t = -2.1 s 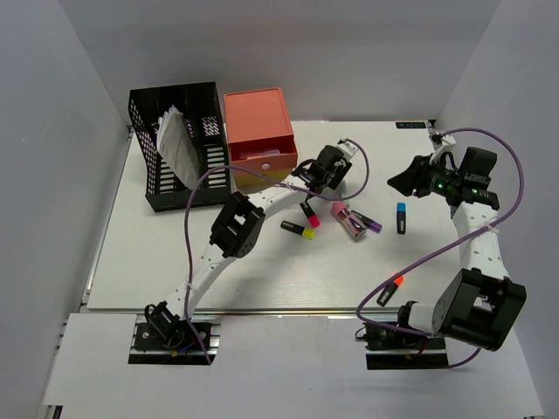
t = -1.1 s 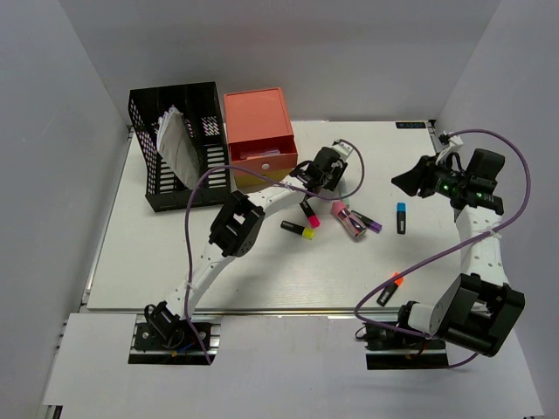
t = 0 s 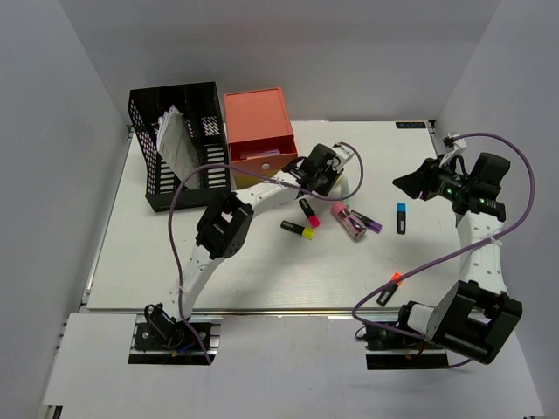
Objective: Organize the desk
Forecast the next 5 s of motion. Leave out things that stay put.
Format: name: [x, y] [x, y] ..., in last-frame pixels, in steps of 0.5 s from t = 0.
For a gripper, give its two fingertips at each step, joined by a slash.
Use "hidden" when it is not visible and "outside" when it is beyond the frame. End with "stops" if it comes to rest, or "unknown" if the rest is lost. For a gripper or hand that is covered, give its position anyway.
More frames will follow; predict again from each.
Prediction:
pastel yellow highlighter: [335, 185] [325, 158] [301, 141] [278, 147] [271, 156] stops
pastel green highlighter: [345, 191] [345, 191] [345, 191] [345, 191] [345, 191] [345, 191] [345, 191] [345, 191] [344, 191] [343, 157] [298, 131]
robot's left gripper: [326, 184]/[330, 188] [335, 157]/[340, 162] [292, 143]/[297, 148] [267, 145]/[271, 150] [253, 137]/[262, 147] [245, 147]/[245, 147] [224, 192]/[244, 202] [220, 191]/[241, 201] [220, 191]/[241, 202] [218, 191]/[239, 201] [213, 190]/[236, 199]
robot's right gripper: [394, 180]/[401, 177] [394, 180]/[401, 177] [394, 180]/[401, 177] [394, 181]/[400, 179] [393, 182]/[401, 179] [367, 196]/[370, 194] [344, 189]/[358, 183] [341, 188]/[354, 184] [341, 189]/[347, 187] [336, 153]/[340, 150] [290, 134]/[291, 127]

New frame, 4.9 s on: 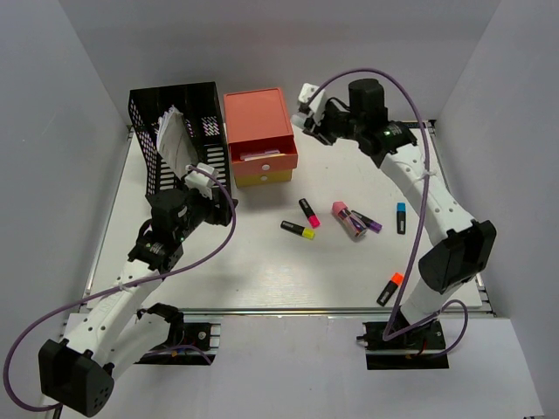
pastel green highlighter: [306, 127] [274, 143] [265, 147] [265, 153] [265, 155] [265, 155] hidden hidden hidden hidden hidden
coral red drawer: [263, 154] [263, 154] [263, 154] [263, 154] [263, 154] [262, 147] [260, 137] stops
robot's left gripper: [215, 191]/[237, 200] [199, 186]/[223, 192] [194, 185]/[219, 191] [193, 185]/[219, 191] [193, 185]/[218, 190] [192, 185]/[218, 190] [194, 185]/[219, 191] [243, 194]/[243, 194] [266, 180]/[280, 177] [262, 178]/[277, 174] [258, 166]/[273, 162]
robot's right gripper: [304, 129]/[307, 123] [266, 146]/[266, 139] [261, 149]/[262, 142] [260, 154]/[261, 137] [263, 168]/[263, 168] [276, 159]/[276, 159] [275, 144]/[275, 144] [306, 177]/[311, 168] [344, 195]/[344, 195] [351, 195]/[351, 194] [353, 195]/[353, 194]

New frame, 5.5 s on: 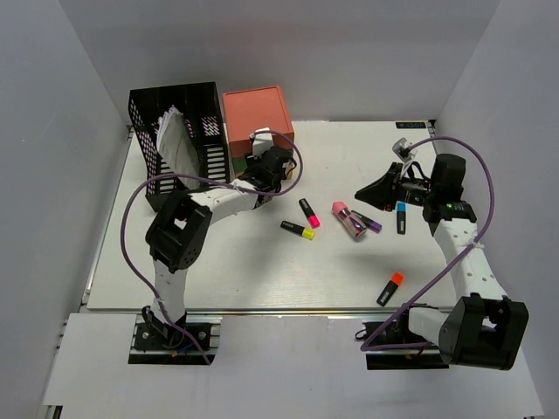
clear tube with pink cap: [349, 220] [349, 220] [349, 220] [349, 220] [349, 220] [349, 219] [348, 218] [348, 217] [329, 190] [312, 164] hidden
green drawer: [261, 154] [261, 154] [261, 155] [262, 164] stops
robot's left gripper: [257, 168]/[272, 164] [256, 164]/[267, 162] [260, 163]/[265, 161] [262, 178]/[268, 177] [258, 187]/[281, 184] [254, 185]/[254, 185] [208, 179]/[229, 181] [204, 178]/[226, 180] [208, 178]/[229, 181] [224, 183]/[241, 188] [222, 181]/[239, 187]
robot's right gripper: [355, 194]/[356, 192] [356, 193]/[357, 192] [358, 193]/[359, 191] [359, 194]/[360, 192] [354, 201]/[362, 193] [351, 215]/[353, 213] [347, 220]/[357, 212] [344, 226]/[354, 216] [341, 216]/[348, 206] [281, 166]/[283, 150] [266, 164]/[265, 150]

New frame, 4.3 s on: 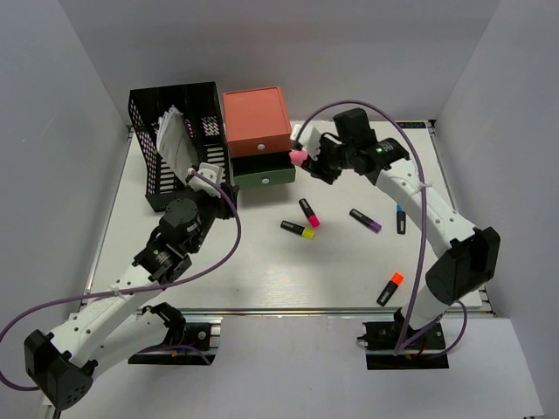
clear tube with pink cap: [312, 164] hidden hidden [263, 170] hidden hidden hidden hidden hidden hidden hidden
green drawer: [263, 168] [263, 168] [263, 168] [263, 168] [263, 168] [262, 164] [261, 155] stops
robot's left gripper: [219, 180]/[237, 185] [224, 182]/[241, 188] [220, 180]/[238, 186] [218, 181]/[237, 187] [216, 180]/[235, 186] [215, 180]/[234, 185] [215, 179]/[234, 185] [218, 180]/[236, 185] [251, 193]/[255, 195] [263, 199]/[276, 197] [260, 184]/[275, 180]
robot's right gripper: [311, 175]/[315, 160] [268, 166]/[267, 151] [267, 167]/[265, 153] [265, 162]/[264, 148] [262, 175]/[262, 175] [275, 185]/[275, 185] [276, 164]/[276, 164] [277, 161]/[277, 161] [302, 189]/[313, 170] [337, 189]/[337, 189] [341, 190]/[341, 190]

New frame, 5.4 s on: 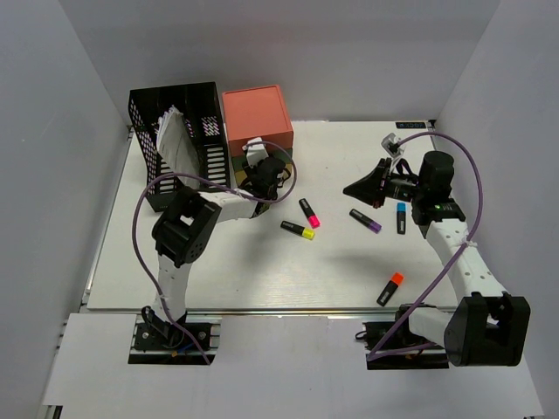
robot's left gripper: [259, 172]/[272, 167] [256, 176]/[268, 171] [255, 176]/[266, 172] [254, 177]/[264, 173] [259, 171]/[261, 170] [252, 180]/[263, 177] [258, 170]/[266, 167] [257, 174]/[268, 171] [260, 174]/[265, 172] [261, 177]/[266, 175] [263, 187]/[268, 186]

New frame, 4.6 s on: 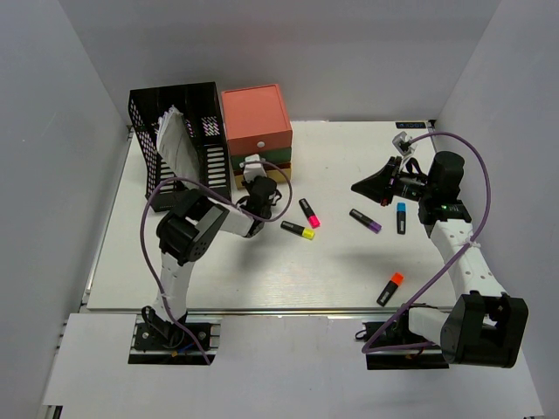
black highlighter with purple cap: [366, 221] [366, 221] [366, 221] [366, 221] [366, 221] [366, 221] [337, 206] [300, 184] hidden hidden hidden
robot's left gripper: [261, 180]/[266, 178] [264, 188]/[269, 187] [260, 195]/[276, 193] [265, 192]/[265, 192] [239, 188]/[260, 195] [238, 187]/[259, 194] [238, 187]/[259, 194] [234, 188]/[255, 194] [230, 186]/[252, 192] [230, 186]/[252, 192] [250, 193]/[250, 194]
robot's right gripper: [352, 185]/[352, 185] [352, 186]/[352, 186] [346, 199]/[352, 187] [345, 202]/[349, 197] [359, 219]/[373, 205] [360, 224]/[370, 213] [357, 222]/[359, 216] [294, 184]/[294, 176] [274, 173]/[273, 166] [270, 174]/[269, 164] [273, 168]/[273, 168]

